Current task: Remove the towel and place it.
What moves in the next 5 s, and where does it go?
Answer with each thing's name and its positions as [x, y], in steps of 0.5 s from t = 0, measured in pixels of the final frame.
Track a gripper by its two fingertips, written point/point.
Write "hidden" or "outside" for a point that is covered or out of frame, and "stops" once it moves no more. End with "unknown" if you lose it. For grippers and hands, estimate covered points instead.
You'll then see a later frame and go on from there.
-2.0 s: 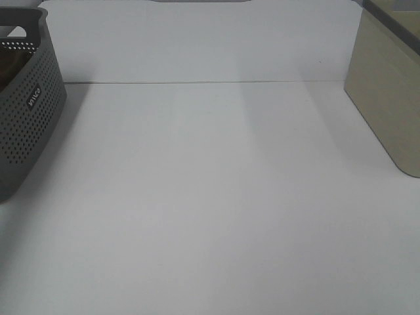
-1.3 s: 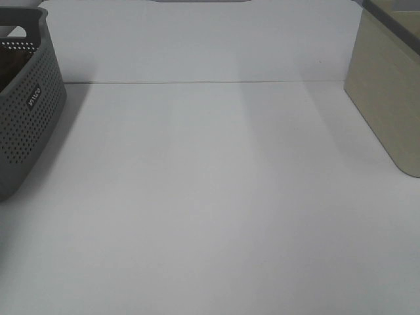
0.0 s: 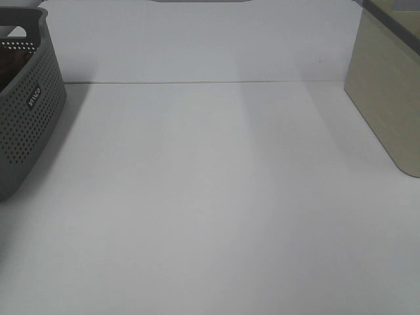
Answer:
brown towel: [10, 66] [10, 66] [10, 63] [11, 54] [22, 57] [32, 59] [65, 64] [98, 56] [108, 54] [118, 55] [113, 55]
right gripper: outside outside outside outside outside [335, 56]/[356, 18] [288, 17]/[305, 1] [228, 12]/[245, 1] [185, 39]/[208, 17] [185, 49]/[190, 42] [182, 34]/[184, 30]

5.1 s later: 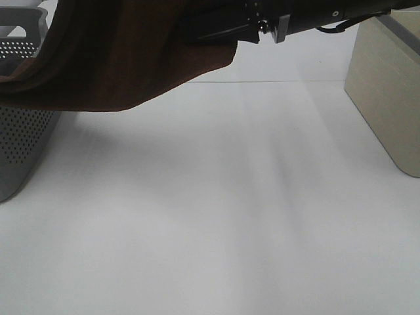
brown towel: [113, 55] [174, 63] [235, 70] [246, 71] [205, 60] [197, 53] [205, 51] [207, 48] [206, 51] [187, 56] [204, 54]

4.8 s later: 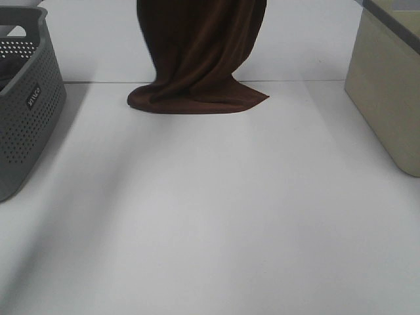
brown towel: [198, 56] [211, 51] [207, 54] [207, 72] [208, 98] [219, 167] [228, 227] stops
left gripper: outside outside outside outside [28, 55]/[34, 54] [62, 180]/[69, 178] [98, 297]/[106, 294] outside outside outside outside
right gripper: outside outside outside outside [384, 34]/[390, 35] [386, 162]/[393, 165] [389, 288]/[396, 292] outside outside outside outside

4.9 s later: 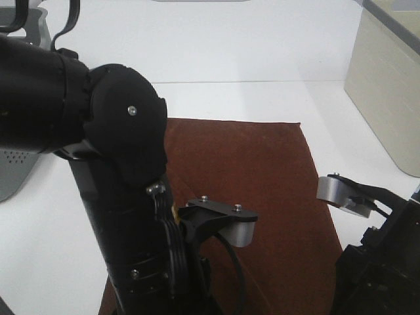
left gripper: outside outside [125, 189]/[184, 211] [81, 144]/[136, 154] [76, 112]/[130, 118] [84, 112]/[135, 112] [102, 121]/[149, 119] [111, 125]/[156, 122] [121, 129]/[164, 124] [133, 133]/[170, 127] [156, 136]/[169, 133]
right gripper: outside [319, 302]/[370, 301] [333, 189]/[389, 186] [321, 109]/[373, 113] [314, 90]/[364, 96] [295, 87]/[339, 91] [287, 105]/[326, 107] [285, 112]/[323, 115] [283, 119]/[320, 123] [283, 125]/[313, 130] [285, 129]/[296, 131]

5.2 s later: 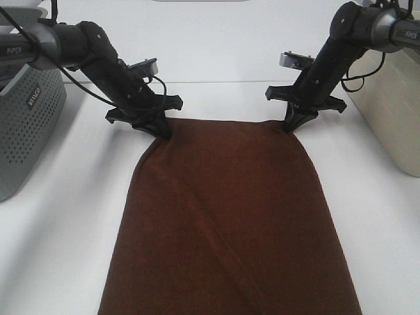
brown towel: [229, 226] [230, 223] [239, 209] [234, 200] [231, 194] [230, 199] [230, 201] [230, 202] [230, 203] [230, 205] [230, 206]
left gripper: [165, 137]/[169, 136] [163, 124]/[166, 122] [165, 96]/[169, 95] [163, 70]/[167, 69] [163, 55]/[166, 54] [166, 61]/[169, 60] [166, 66]/[170, 64] [166, 70]/[169, 69] [165, 74]/[168, 73] [165, 85]/[168, 83] [165, 88]/[168, 86]
right gripper: [285, 131]/[289, 131] [289, 120]/[292, 121] [293, 80]/[297, 81] [289, 62]/[293, 63] [288, 51]/[291, 51] [285, 61]/[288, 62] [284, 65]/[287, 66] [283, 65]/[286, 66] [282, 66]/[285, 66] [281, 72]/[284, 72] [280, 82]/[283, 83]

